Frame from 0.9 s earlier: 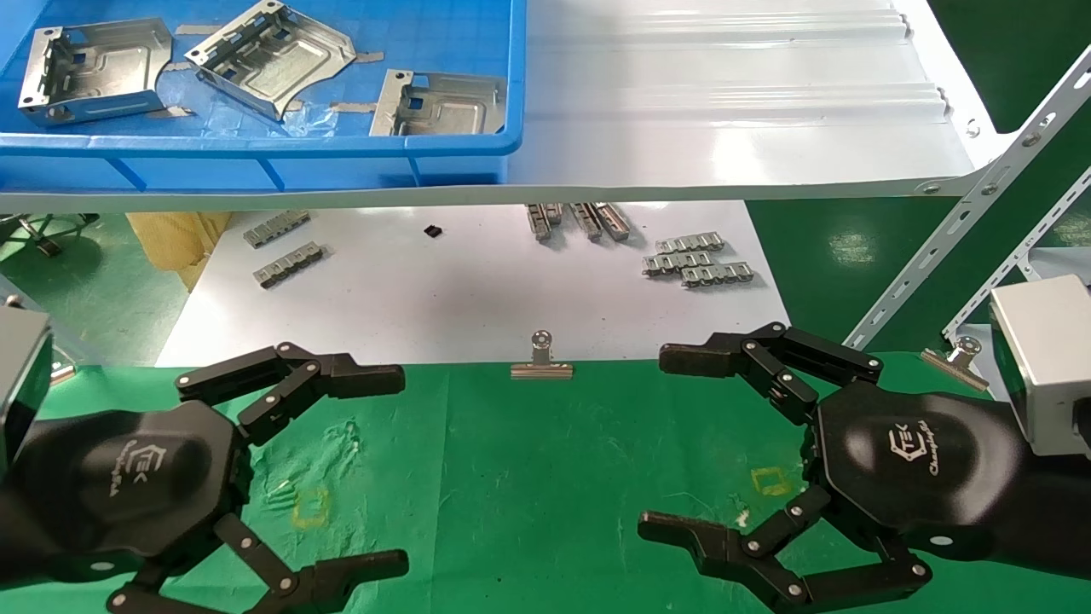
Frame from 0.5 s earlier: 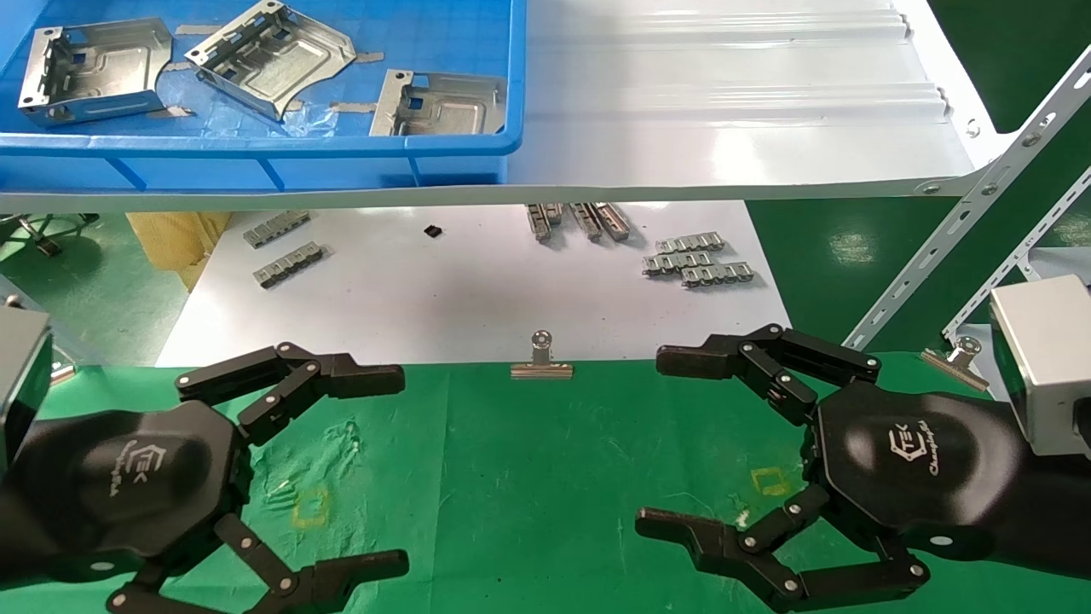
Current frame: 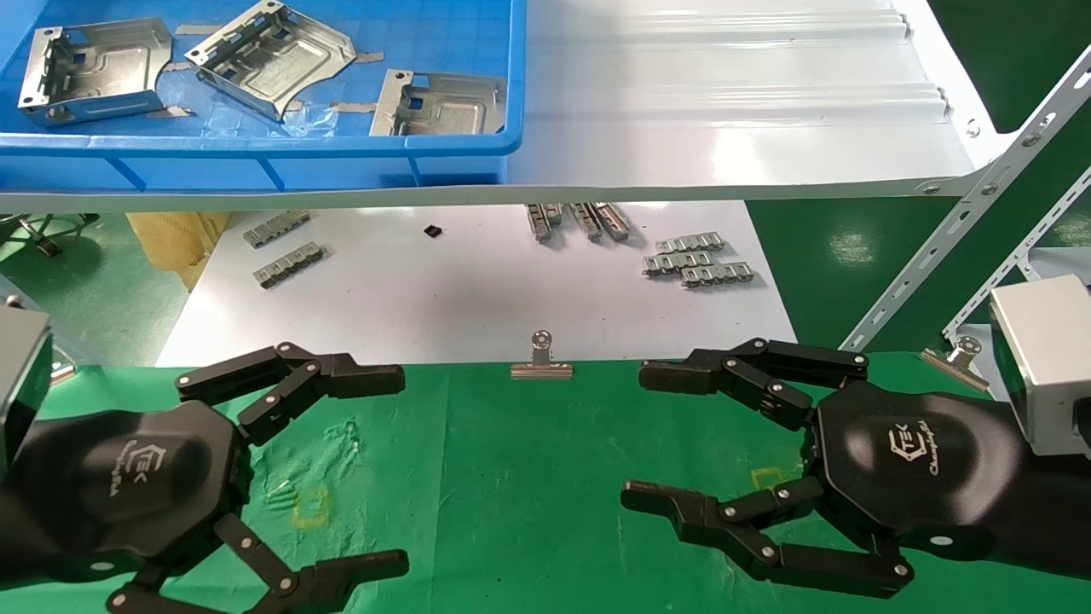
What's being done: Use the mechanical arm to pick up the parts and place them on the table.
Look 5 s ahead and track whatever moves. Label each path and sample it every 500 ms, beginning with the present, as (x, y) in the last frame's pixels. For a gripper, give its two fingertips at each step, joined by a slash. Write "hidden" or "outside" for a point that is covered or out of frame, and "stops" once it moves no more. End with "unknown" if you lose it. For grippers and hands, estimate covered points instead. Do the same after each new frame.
silver metal bracket: (273, 60) (273, 60) (273, 60) (274, 60) (275, 60) (278, 54) (289, 28) (383, 73) (398, 267) (325, 473) (307, 515)
robot's left gripper: (403, 539)/(398, 387) (403, 537)/(398, 385) (421, 246)/(389, 133) outside (278, 17)/outside (272, 27)/(229, 1) outside outside (431, 177)/(429, 161) (367, 414)/(369, 402) (349, 458)/(352, 446)
robot's right gripper: (638, 503)/(646, 371) (624, 462)/(629, 400) (622, 438)/(623, 422) (622, 434)/(622, 425) (622, 447)/(625, 414) (629, 483)/(637, 384) (645, 516)/(653, 364) (651, 526)/(659, 358) stops

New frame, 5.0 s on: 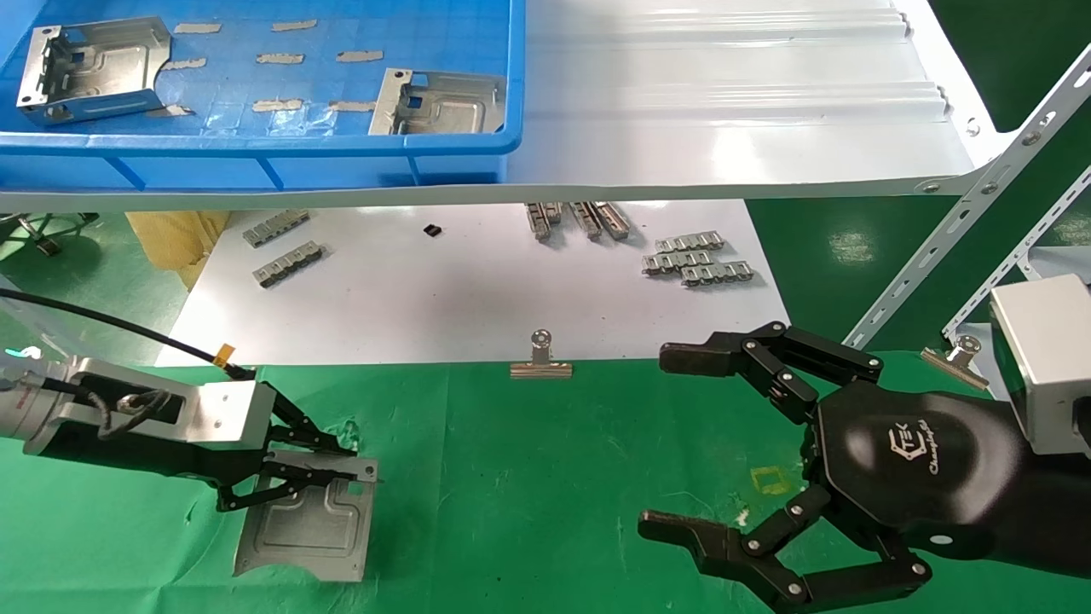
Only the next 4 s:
robot's left gripper: (349, 458)/(352, 446) (355, 433)/(357, 410) (363, 418)/(361, 366) (388, 429)/(382, 351) (410, 433)/(398, 342) (415, 451)/(402, 345) (406, 517)/(400, 377) (401, 557)/(399, 397) (403, 546)/(399, 391)

